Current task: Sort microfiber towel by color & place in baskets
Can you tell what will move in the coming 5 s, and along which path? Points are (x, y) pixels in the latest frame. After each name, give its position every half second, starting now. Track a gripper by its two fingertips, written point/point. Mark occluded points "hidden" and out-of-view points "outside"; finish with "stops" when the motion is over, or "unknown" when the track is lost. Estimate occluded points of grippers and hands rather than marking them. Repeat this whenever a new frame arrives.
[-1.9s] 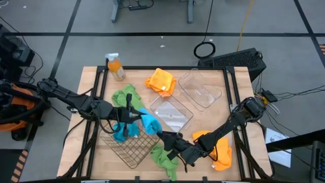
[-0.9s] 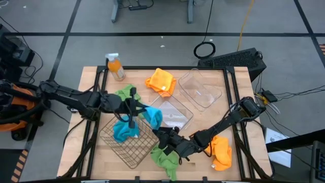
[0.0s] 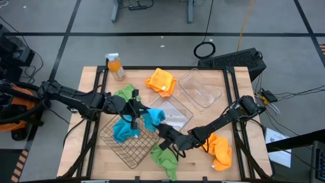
blue microfiber towel: (153, 118) (151, 124) (149, 130) (148, 134) (146, 136) (147, 135) (152, 129) (150, 128) (145, 119) (145, 120) (147, 118)
robot's left gripper: (152, 110)/(152, 111) (150, 118)/(150, 119) (149, 127)/(149, 128) (151, 129)/(151, 130) (148, 134)/(148, 135) (150, 131)/(149, 132) (150, 129)/(150, 130) (148, 120)/(148, 120) (145, 116)/(145, 117) stops
robot's right gripper: (153, 123)/(153, 123) (153, 121)/(153, 120) (149, 125)/(153, 118) (148, 127)/(155, 114) (146, 131)/(151, 119) (147, 135)/(152, 123) (148, 137)/(152, 125) (152, 141)/(156, 130) (153, 139)/(157, 128) (149, 142)/(150, 134) (157, 130)/(156, 128)

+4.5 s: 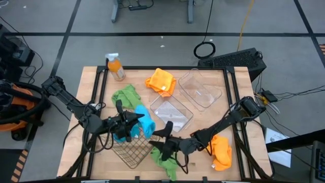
blue microfiber towel: (145, 120) (147, 118) (147, 113) (146, 106) (143, 109) (145, 114) (145, 121) (144, 125) (143, 128) (145, 133) (145, 132)
robot's left gripper: (145, 116)/(145, 117) (145, 114)/(146, 115) (146, 105)/(146, 105) (145, 101)/(145, 102) (142, 105)/(142, 105) (144, 108)/(144, 109) (145, 109)/(145, 110) (146, 109)/(146, 110) (144, 118)/(144, 119) (149, 123)/(148, 124) (150, 119)/(150, 120)
robot's right gripper: (149, 142)/(150, 134) (157, 130)/(156, 128) (158, 127)/(154, 128) (159, 118)/(152, 121) (159, 118)/(152, 122) (154, 119)/(148, 123) (148, 124)/(145, 126) (147, 129)/(147, 127) (146, 128)/(149, 123) (145, 129)/(148, 123) (146, 128)/(147, 126)

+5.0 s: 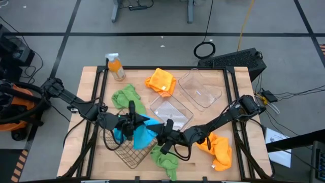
blue microfiber towel: (145, 132) (148, 126) (148, 122) (146, 122) (144, 122) (143, 123) (138, 129) (136, 120) (137, 120) (139, 122) (141, 126)
robot's left gripper: (150, 119)/(150, 120) (148, 113)/(148, 118) (139, 114)/(140, 125) (146, 125)/(147, 138) (139, 108)/(144, 119) (139, 104)/(143, 115) (133, 98)/(138, 109) (127, 115)/(130, 128) (133, 115)/(137, 128) (143, 115)/(144, 128) (144, 129)/(144, 130)
robot's right gripper: (146, 128)/(147, 126) (149, 124)/(149, 124) (156, 116)/(157, 116) (158, 99)/(158, 98) (152, 111)/(153, 110) (148, 122)/(148, 121) (145, 129)/(145, 128) (145, 118)/(145, 118) (145, 119)/(145, 118) (145, 119)/(145, 119) (145, 125)/(145, 122)

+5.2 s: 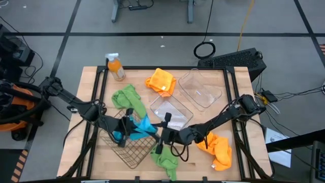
blue microfiber towel: (142, 128) (135, 133) (134, 133) (135, 136) (136, 139) stops
robot's left gripper: (142, 131)/(142, 132) (133, 137)/(133, 138) (134, 137)/(134, 138) (134, 137)/(134, 143) (134, 138)/(134, 146) (140, 120)/(141, 128) (141, 107)/(144, 115) (137, 92)/(141, 99) (134, 84)/(139, 91) (131, 85)/(137, 91) (128, 84)/(134, 90)
robot's right gripper: (145, 130)/(147, 124) (154, 136)/(155, 128) (155, 136)/(157, 129) (157, 133)/(158, 127) (156, 132)/(158, 127) (157, 129)/(158, 124) (156, 126)/(158, 121) (156, 127)/(158, 121) (157, 126)/(159, 120) stops

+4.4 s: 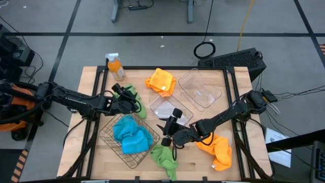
green microfiber towel: (128, 100) (128, 100) (128, 100) (128, 100) (129, 100) (129, 101) (129, 100) (129, 100) (131, 99) (134, 93) (137, 88)
robot's left gripper: (132, 86)/(137, 92) (129, 84)/(134, 90) (130, 86)/(135, 92) (126, 80)/(131, 86) (130, 80)/(134, 85) (122, 89)/(127, 94) (122, 90)/(127, 95) (120, 88)/(126, 94) (124, 90)/(129, 96) (129, 85)/(130, 86) (131, 82)/(131, 83)
robot's right gripper: (157, 124)/(159, 119) (157, 124)/(159, 119) (154, 122)/(157, 117) (154, 122)/(156, 117) (155, 123)/(157, 118) (154, 119)/(156, 114) (153, 118)/(155, 113) (153, 121)/(155, 117) (153, 123)/(155, 118) (153, 123)/(155, 118) (149, 119)/(152, 114)

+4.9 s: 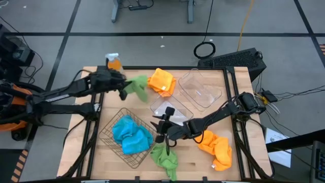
green microfiber towel: (137, 86) (139, 95) (142, 103) (144, 112) (144, 116) (145, 120) (145, 125) (148, 117) (150, 114) (151, 114) (154, 116)
robot's left gripper: (131, 81)/(131, 81) (134, 90)/(134, 90) (142, 102)/(142, 103) (144, 109)/(143, 110) (144, 107)/(143, 109) (146, 108)/(146, 110) (136, 102)/(136, 106) (138, 115)/(136, 120) (147, 108)/(148, 119) (152, 108)/(154, 120) (153, 116)/(153, 117)
robot's right gripper: (151, 121)/(152, 116) (145, 114)/(149, 106) (149, 102)/(157, 92) (141, 118)/(145, 105) (143, 120)/(144, 116) (143, 119)/(144, 119) (146, 126)/(146, 126) (147, 118)/(147, 117) (148, 115)/(148, 115) (148, 116)/(148, 116) (150, 124)/(152, 117)

